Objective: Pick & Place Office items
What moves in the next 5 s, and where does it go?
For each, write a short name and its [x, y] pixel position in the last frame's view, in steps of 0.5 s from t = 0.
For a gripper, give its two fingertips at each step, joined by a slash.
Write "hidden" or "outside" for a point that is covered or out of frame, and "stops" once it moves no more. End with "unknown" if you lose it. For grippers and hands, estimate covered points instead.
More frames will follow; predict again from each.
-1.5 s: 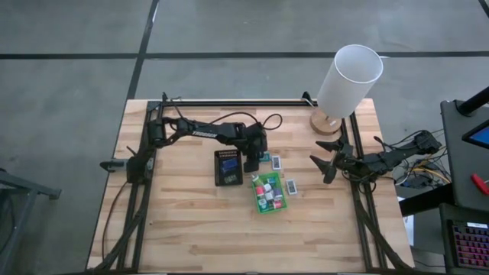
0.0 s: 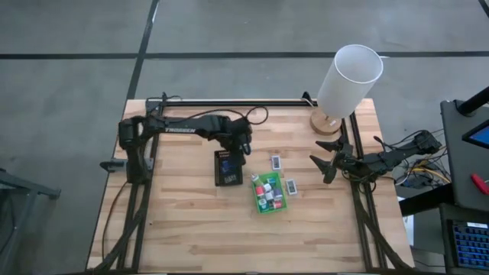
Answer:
robot's left gripper: [240, 146]/[242, 153] [227, 153]/[229, 160] [224, 158]/[227, 165] [226, 157]/[228, 166] [233, 152]/[235, 162] [252, 143]/[253, 155] [269, 142]/[268, 153] [268, 143]/[267, 154] [255, 134]/[255, 146] [229, 136]/[229, 149] [209, 140]/[210, 152]

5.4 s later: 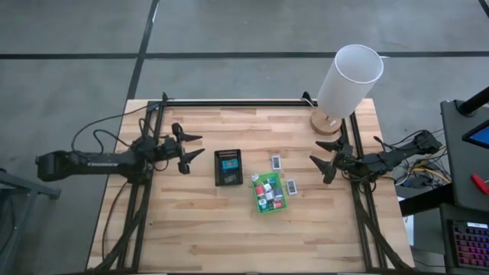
robot's left gripper: [203, 137]/[205, 149] [196, 137]/[198, 149] [186, 135]/[189, 148] [187, 135]/[191, 148] [191, 139]/[194, 151] stops
robot's right gripper: [310, 156]/[316, 143] [310, 156]/[316, 143] [310, 156]/[316, 143] [310, 156]/[316, 143] [310, 156]/[316, 143] [310, 156]/[316, 143] [312, 151]/[318, 140] [322, 137]/[326, 131] [324, 131]/[329, 125] [314, 135]/[322, 135] [296, 144]/[308, 146]

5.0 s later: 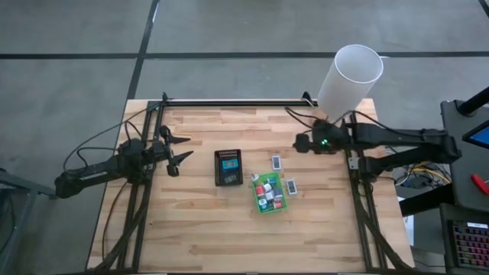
small white box with dark label: [276, 163] [276, 163] [276, 163] [276, 163] [276, 163] [275, 156] [274, 148] [264, 151] [249, 159] [235, 168] [232, 179]
robot's right gripper: [295, 145]/[307, 146] [276, 152]/[289, 152] [270, 163]/[284, 160] [270, 166]/[284, 163] [270, 169]/[283, 166] [271, 166]/[277, 165] [268, 155]/[274, 153] [255, 144]/[259, 141] [240, 160]/[242, 157] [233, 173]/[234, 170] [232, 174]/[233, 169]

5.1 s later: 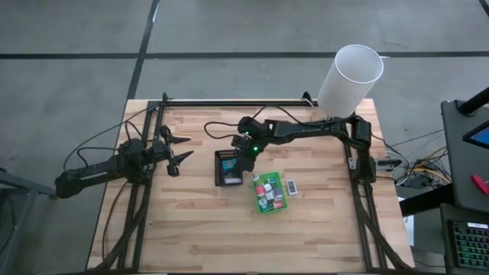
small white box with dark label: [291, 186] [291, 186] [291, 186] [291, 186] [291, 186] [290, 187] [290, 187] [290, 187] hidden hidden [266, 145]
robot's right gripper: [232, 173]/[234, 168] [262, 152]/[270, 147] [287, 163]/[298, 160] [287, 184]/[298, 182] [288, 187]/[298, 185] [285, 188]/[295, 187] [285, 189]/[293, 188] [286, 189]/[292, 188] [289, 183]/[295, 182] [285, 157]/[290, 156] [266, 140]/[269, 138]

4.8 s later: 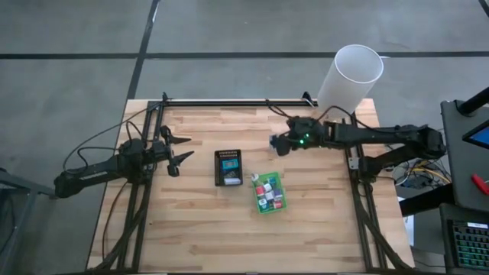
small white box with dark label: [274, 143] [254, 148] [242, 157] [233, 163] [231, 165] [227, 175] stops
robot's right gripper: [273, 143]/[276, 142] [254, 150]/[256, 147] [236, 157]/[237, 154] [230, 166]/[231, 163] [230, 167]/[231, 164] [231, 168]/[232, 164] [230, 155]/[231, 150] [247, 137]/[248, 129] [286, 138]/[288, 130] [305, 141]/[307, 134] [308, 149]/[310, 142]

